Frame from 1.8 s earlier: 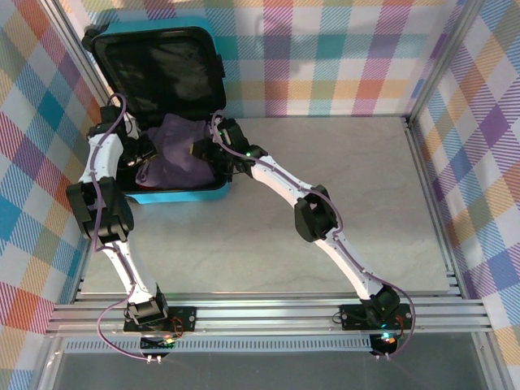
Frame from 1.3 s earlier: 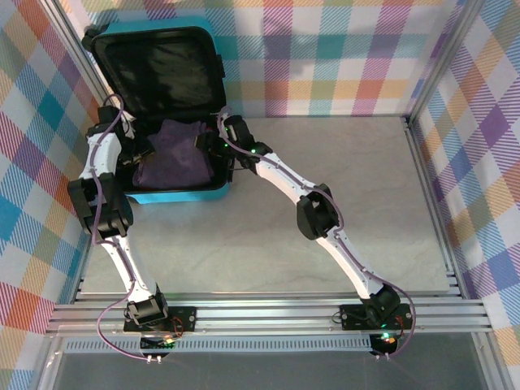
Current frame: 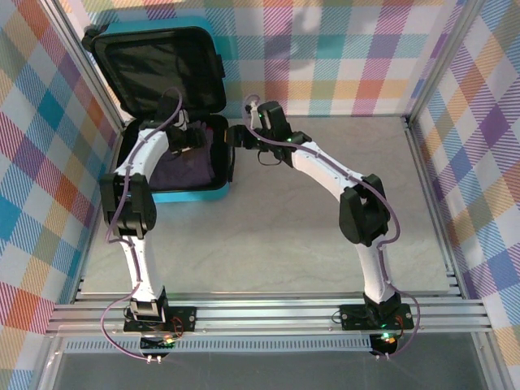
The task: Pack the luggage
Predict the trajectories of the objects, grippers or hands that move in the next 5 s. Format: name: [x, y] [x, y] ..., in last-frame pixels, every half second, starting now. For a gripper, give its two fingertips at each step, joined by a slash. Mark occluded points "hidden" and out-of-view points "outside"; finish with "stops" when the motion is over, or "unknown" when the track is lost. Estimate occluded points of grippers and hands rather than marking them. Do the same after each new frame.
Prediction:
robot's left gripper: [187, 147]/[202, 142] [191, 153]/[205, 148] [186, 141]/[202, 136] [148, 93]/[163, 80] [108, 82]/[111, 63] [94, 53]/[91, 31] [98, 66]/[95, 43] [95, 60]/[93, 36] [99, 56]/[99, 44] [103, 53]/[103, 53] [134, 46]/[134, 45]
robot's right gripper: [228, 135]/[242, 136] [231, 142]/[244, 142] [227, 137]/[240, 138] [220, 149]/[233, 150] [217, 156]/[230, 156] [216, 156]/[229, 156] [222, 157]/[227, 157] [224, 157]/[227, 158] [225, 157]/[226, 157] [226, 158]/[227, 158] [231, 158]/[233, 158]

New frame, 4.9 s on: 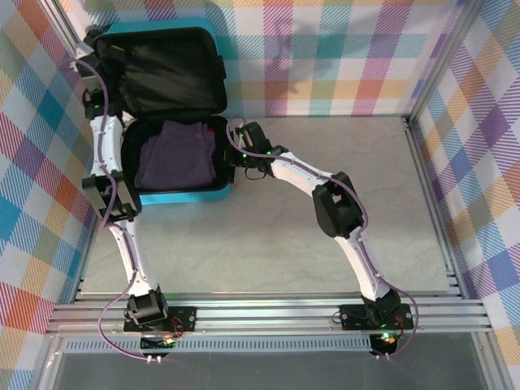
teal suitcase: [167, 112] [172, 116] [175, 119] [179, 122] [182, 126] [183, 129] stops
folded purple garment: [175, 158] [183, 162] [188, 166] [192, 170] [196, 174] [199, 177] [202, 180] stops
robot's left gripper: [121, 49]/[121, 49] [147, 39]/[148, 36] [142, 39]/[144, 27] [139, 49]/[140, 34] [140, 50]/[140, 34] [152, 72]/[155, 60] [169, 140]/[177, 133] [196, 189]/[202, 186] stops
robot's right gripper: [228, 157]/[230, 157] [239, 159]/[240, 159] [241, 161]/[242, 161] [245, 166]/[246, 166] [251, 173]/[252, 173] [253, 172]/[254, 172] [255, 168]/[256, 168] [254, 166]/[256, 166] [250, 123]/[259, 123] [238, 109]/[250, 106] [226, 112]/[240, 107]

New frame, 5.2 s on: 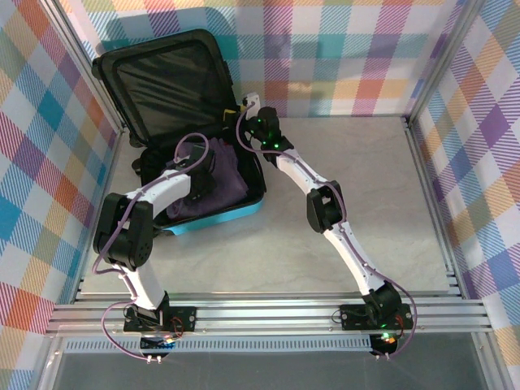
teal suitcase: [183, 132] [183, 132] [185, 134] [188, 144] [191, 165] [191, 164] [191, 163] [194, 168] [207, 172] [235, 157] [252, 149]
robot's left gripper: [200, 190]/[204, 188] [202, 190]/[205, 188] [202, 189]/[205, 188] [202, 188]/[203, 187] [203, 188]/[204, 187] [199, 190]/[201, 190] [196, 192]/[198, 192] [202, 222]/[205, 222] [197, 218]/[200, 218] [174, 194]/[179, 192] [160, 179]/[167, 175]
robot's right gripper: [227, 111]/[238, 106] [235, 109]/[235, 109] [238, 114]/[238, 114] [246, 131]/[246, 131] [250, 145]/[257, 141] [253, 153]/[268, 148] [252, 165]/[266, 163] [258, 166]/[259, 166] [266, 159]/[266, 159] [288, 136]/[288, 136] [311, 125]/[320, 128]

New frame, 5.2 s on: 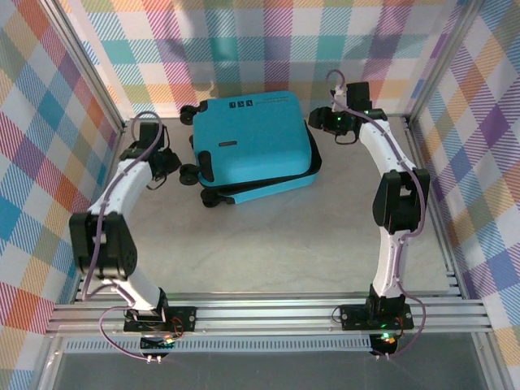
teal suitcase: [254, 149] [259, 149] [263, 149] [270, 154] [275, 166] [280, 174] [286, 170] [286, 170] [285, 170] [281, 172] [276, 174]
robot's left gripper: [166, 167]/[171, 165] [183, 148]/[186, 147] [197, 152]/[200, 150] [210, 171]/[213, 170] [223, 196]/[226, 195] [251, 222]/[254, 222] [271, 211]/[275, 212] [234, 164]/[243, 163] [221, 148]/[228, 147] [227, 157]/[232, 156] [220, 198]/[226, 196]
robot's right gripper: [310, 121]/[321, 125] [318, 133]/[329, 137] [315, 128]/[323, 135] [319, 130]/[327, 136] [320, 128]/[328, 132] [257, 117]/[263, 115] [277, 106]/[283, 109] [312, 112]/[325, 116] [333, 142]/[349, 150] [324, 132]/[336, 140] [278, 121]/[290, 122]

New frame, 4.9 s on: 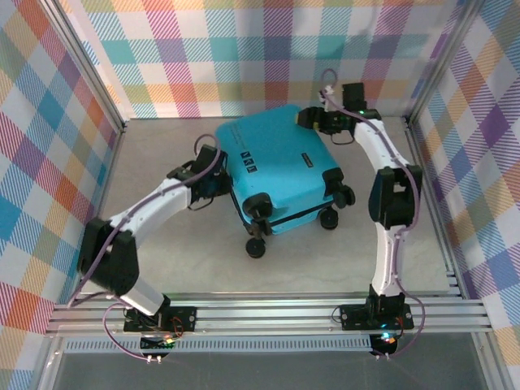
teal suitcase: [279, 173] [264, 178] [255, 180] [255, 180] [246, 180] [225, 180] [216, 176] [206, 173] [199, 170] stops
robot's left gripper: [221, 186]/[227, 185] [220, 213]/[226, 212] [177, 153]/[190, 149] [173, 143]/[182, 139] [185, 151]/[192, 148] [186, 145]/[193, 141] [152, 156]/[162, 150] [148, 167]/[160, 160] [200, 164]/[217, 164] [251, 148]/[266, 159] [259, 169]/[265, 183]
robot's right gripper: [294, 122]/[307, 125] [249, 117]/[260, 119] [294, 102]/[310, 102] [312, 171]/[329, 175] [301, 170]/[316, 174] [273, 171]/[287, 172] [272, 169]/[287, 170] [265, 161]/[278, 163] [245, 135]/[253, 140] [297, 124]/[303, 131] [306, 164]/[316, 171]

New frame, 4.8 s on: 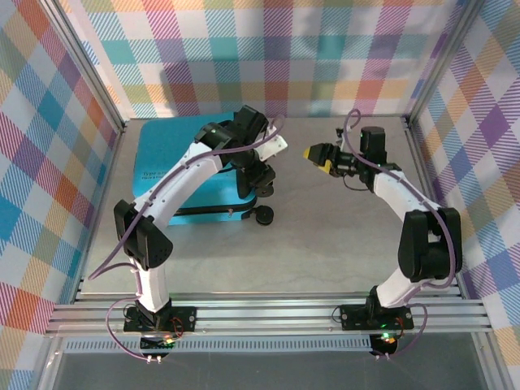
robot's left gripper: [260, 163]/[269, 177] [261, 174]/[265, 189] [260, 180]/[264, 194] [260, 179]/[265, 193] [259, 178]/[264, 195] [259, 181]/[261, 186] [262, 170]/[265, 178] [263, 167]/[266, 175] [262, 165]/[266, 174] stops
robot's right gripper: [305, 154]/[314, 161] [309, 165]/[319, 172] [310, 167]/[321, 174] [307, 174]/[319, 181] [307, 174]/[319, 181] [299, 193]/[313, 198] [272, 217]/[287, 211] [238, 225]/[249, 216] [232, 208]/[242, 203] [240, 205]/[240, 205] [252, 203]/[252, 203]

